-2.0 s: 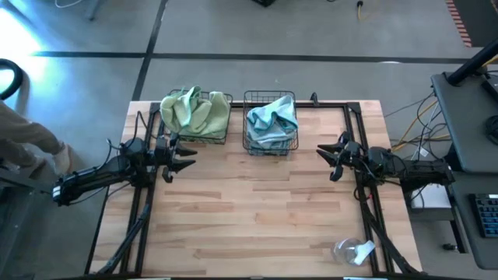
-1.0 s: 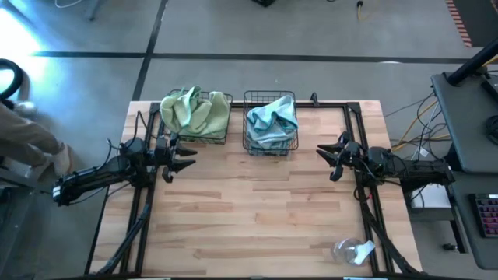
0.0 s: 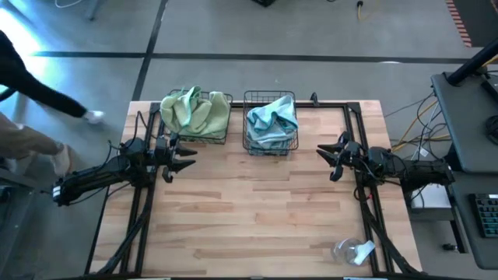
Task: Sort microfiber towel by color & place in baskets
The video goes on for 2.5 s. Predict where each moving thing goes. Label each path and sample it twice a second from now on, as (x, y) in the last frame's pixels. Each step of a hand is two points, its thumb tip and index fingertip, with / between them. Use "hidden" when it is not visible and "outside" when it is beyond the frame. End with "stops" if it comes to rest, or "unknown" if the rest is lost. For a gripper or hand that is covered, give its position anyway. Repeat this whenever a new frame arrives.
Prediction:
person's hand: outside (15, 46)/(21, 48) (28, 97)/(33, 99) (2, 148)/(9, 153) outside outside

